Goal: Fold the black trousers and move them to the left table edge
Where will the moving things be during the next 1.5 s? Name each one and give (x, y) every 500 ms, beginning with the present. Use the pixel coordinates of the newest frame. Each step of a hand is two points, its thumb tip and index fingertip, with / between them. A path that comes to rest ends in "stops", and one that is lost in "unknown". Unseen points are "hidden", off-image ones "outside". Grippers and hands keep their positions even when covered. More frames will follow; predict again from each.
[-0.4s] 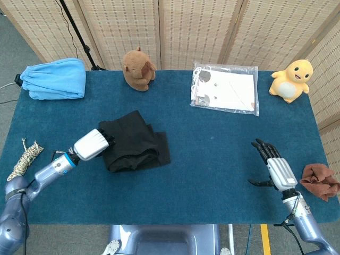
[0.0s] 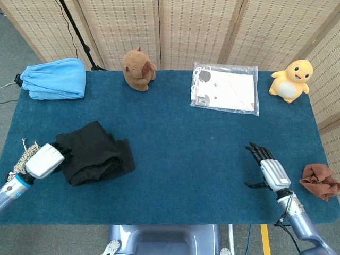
black trousers: (94, 155) (73, 167) (74, 173) (74, 173)
left robot hand: (67, 163)/(73, 154) (46, 180)/(51, 169) (47, 201)/(58, 178) (36, 188)/(37, 156)

